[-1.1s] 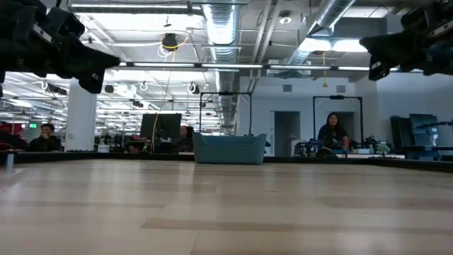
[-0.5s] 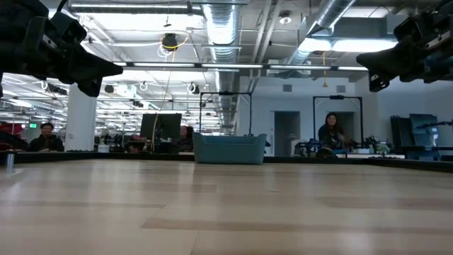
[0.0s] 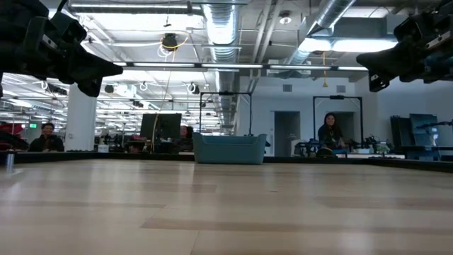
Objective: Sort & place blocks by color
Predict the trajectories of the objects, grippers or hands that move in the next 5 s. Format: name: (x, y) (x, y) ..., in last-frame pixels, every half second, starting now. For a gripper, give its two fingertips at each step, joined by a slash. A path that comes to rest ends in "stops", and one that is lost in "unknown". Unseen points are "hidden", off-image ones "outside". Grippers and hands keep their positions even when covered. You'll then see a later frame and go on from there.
robot's left gripper: (121, 73)/(121, 73) (121, 73)/(121, 73) (120, 61)/(120, 61) stops

